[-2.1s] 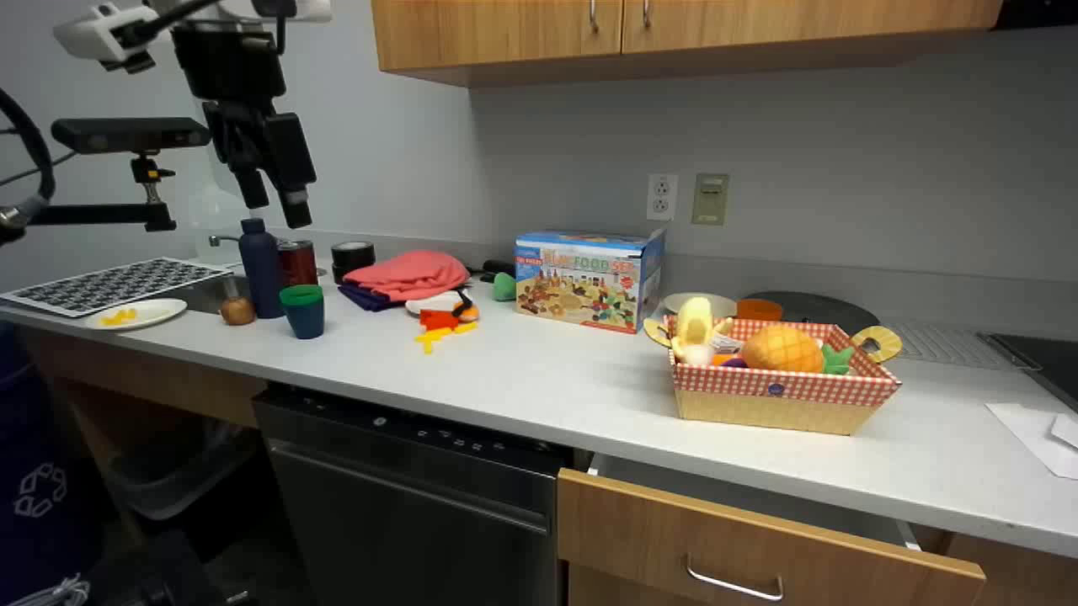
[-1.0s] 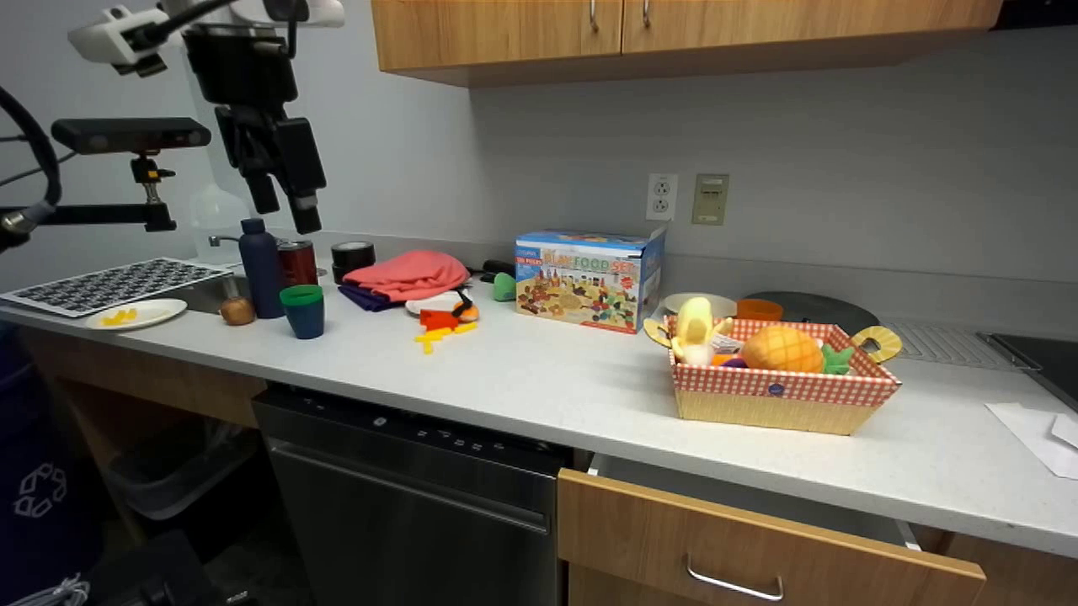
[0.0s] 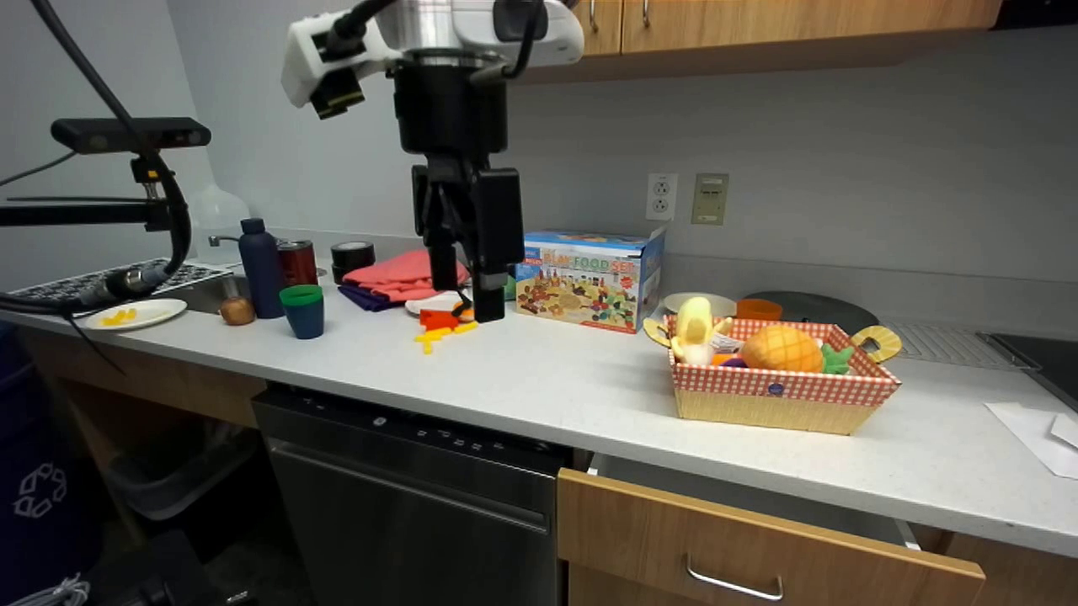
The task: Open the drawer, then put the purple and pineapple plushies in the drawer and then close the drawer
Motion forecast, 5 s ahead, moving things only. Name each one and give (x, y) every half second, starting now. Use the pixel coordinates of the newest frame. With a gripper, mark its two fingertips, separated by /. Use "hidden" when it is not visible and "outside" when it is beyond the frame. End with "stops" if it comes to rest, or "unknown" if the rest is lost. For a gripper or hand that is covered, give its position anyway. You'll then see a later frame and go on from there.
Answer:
gripper: (493, 317)/(451, 290) (582, 374)/(535, 330) (669, 479)/(626, 413) (677, 492)/(636, 428) (733, 568)/(695, 483) (762, 590)/(726, 504) outside/(754, 523) (812, 585)/(777, 506) outside/(779, 526) outside/(796, 582) outside

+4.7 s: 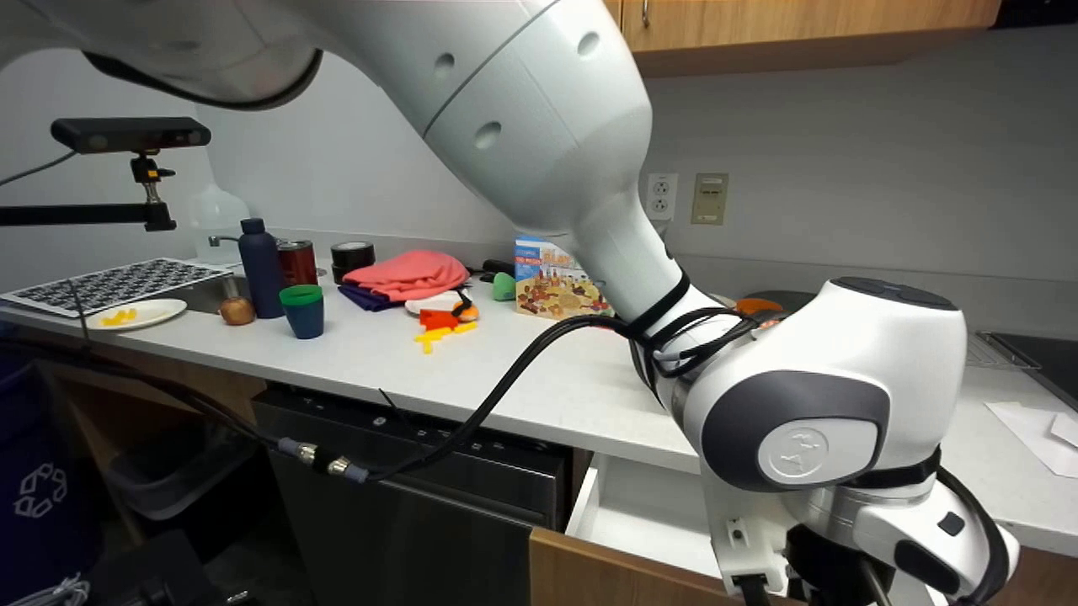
pineapple plushie: hidden hidden hidden hidden (793, 353) (793, 353) (792, 352) (787, 348) (776, 343) stops
gripper: outside outside outside (838, 514)/(778, 456) (825, 427)/(765, 385) (848, 427)/(782, 384) (857, 396)/(788, 357) (831, 368)/(767, 336) (795, 367)/(736, 335) (780, 372)/(731, 346) (771, 368)/(755, 359)

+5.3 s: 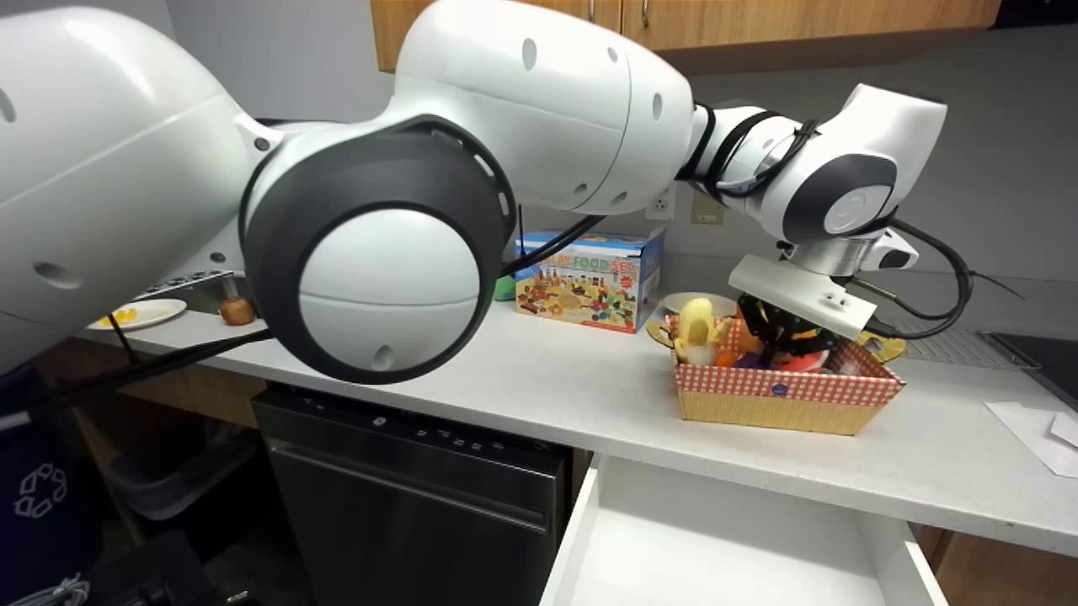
purple plushie: (751, 369) (752, 369) (757, 373) (760, 373) (768, 347) (794, 281) (859, 300) (864, 368) (829, 457) (794, 546) (797, 535)
pineapple plushie: (782, 338) (782, 339) (787, 343) (799, 343) (810, 341) (817, 339) (816, 347) (815, 347) (815, 347) (815, 347) hidden
gripper: (767, 367)/(766, 366) (774, 372)/(761, 365) (782, 397)/(736, 371) (778, 407)/(736, 381) (774, 360)/(758, 352) (802, 287)/(788, 282) (875, 300)/(858, 295) (870, 381)/(854, 373) (840, 492)/(828, 479) (782, 573)/(775, 557) (793, 563)/(770, 518)

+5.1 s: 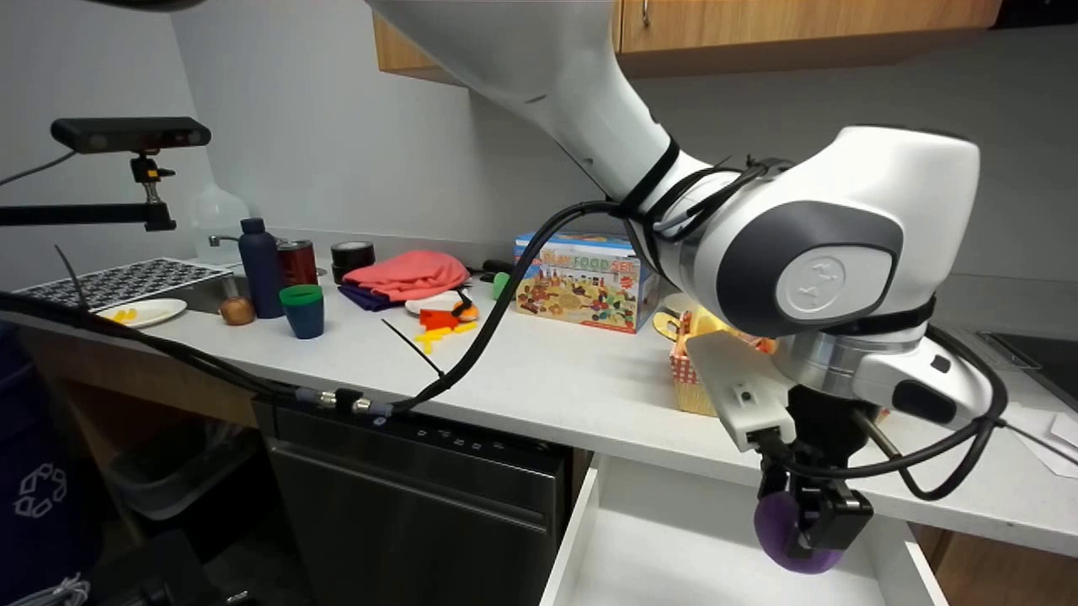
purple plushie: (798, 530) (729, 515) (650, 461) stops
pineapple plushie: hidden (815, 347) (815, 347) (815, 347) (815, 347) (815, 349) (815, 353) (821, 353) (825, 353) (831, 348) (809, 244)
wicker basket with red checkered lining: (782, 380) (782, 380) (782, 380) (782, 380) (782, 380) (782, 380) (783, 380) (790, 380) (793, 380) (803, 379) (805, 379)
gripper: (800, 555)/(772, 506) (868, 473)/(807, 412) (896, 400)/(826, 355) (870, 381)/(805, 343) (829, 350)/(769, 318) (832, 378)/(771, 345) (831, 384)/(777, 357) (811, 380)/(792, 370) (811, 374)/(804, 371) (819, 369)/(812, 366) (781, 251)/(775, 248)

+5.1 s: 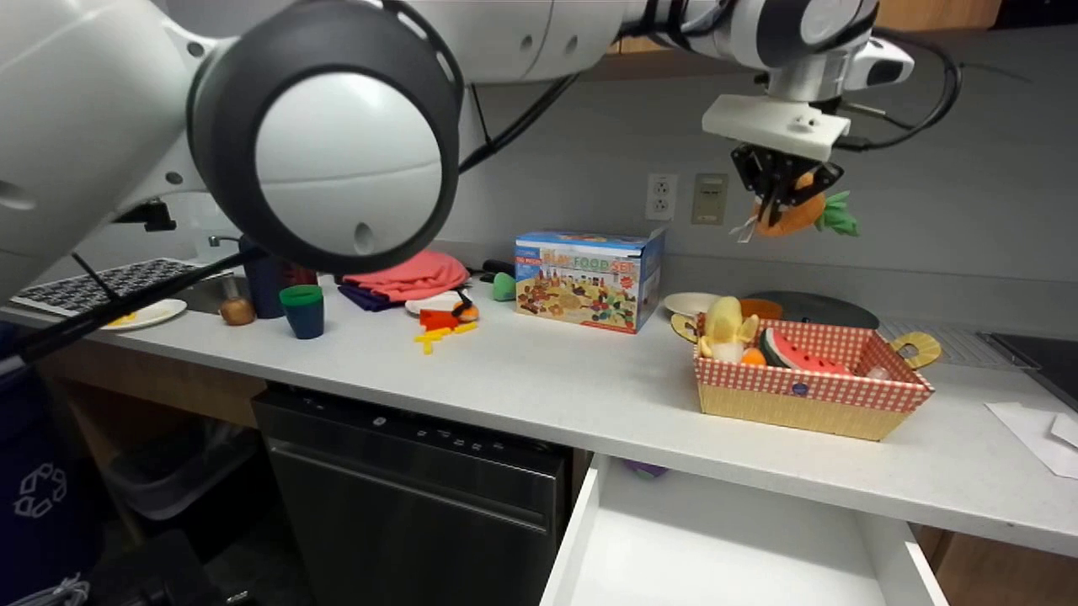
pineapple plushie: (802, 210) (836, 216) (868, 317) (862, 480) (753, 579) hidden hidden hidden hidden hidden hidden
gripper: (776, 224)/(769, 222) (800, 223)/(793, 220) (817, 304)/(812, 300) (801, 450)/(798, 445) outside outside/(687, 587) (784, 563)/(729, 482) (798, 590)/(730, 505) outside outside outside

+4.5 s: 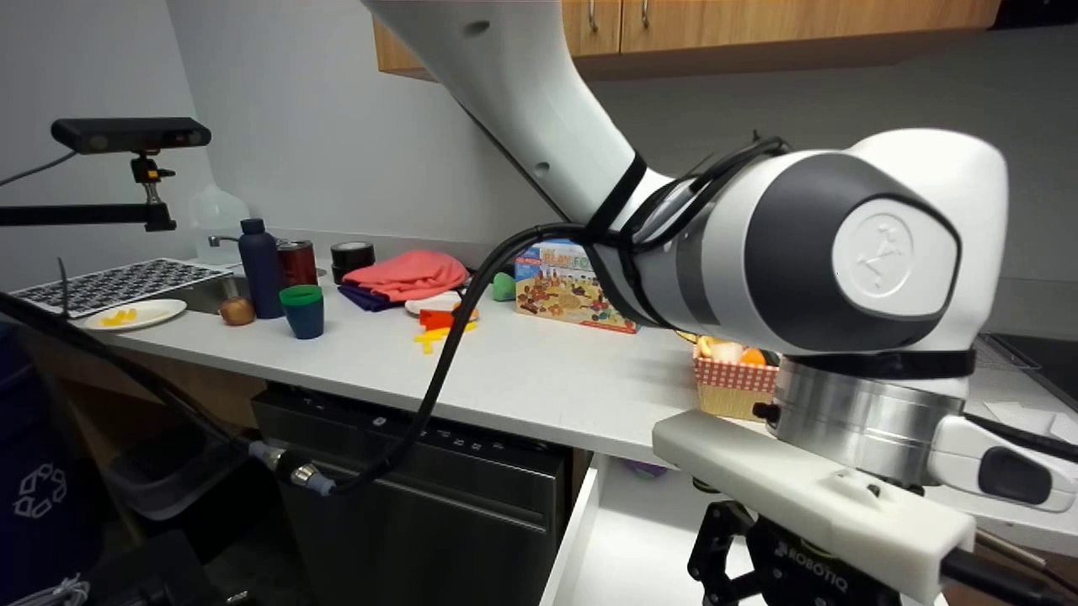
pineapple plushie: hidden hidden hidden hidden hidden (711, 587) (712, 577) (712, 566) (712, 566) hidden hidden
gripper: outside outside outside outside outside outside/(640, 590) (725, 604)/(640, 559) (727, 587)/(644, 543) outside outside/(642, 598) outside/(645, 569)

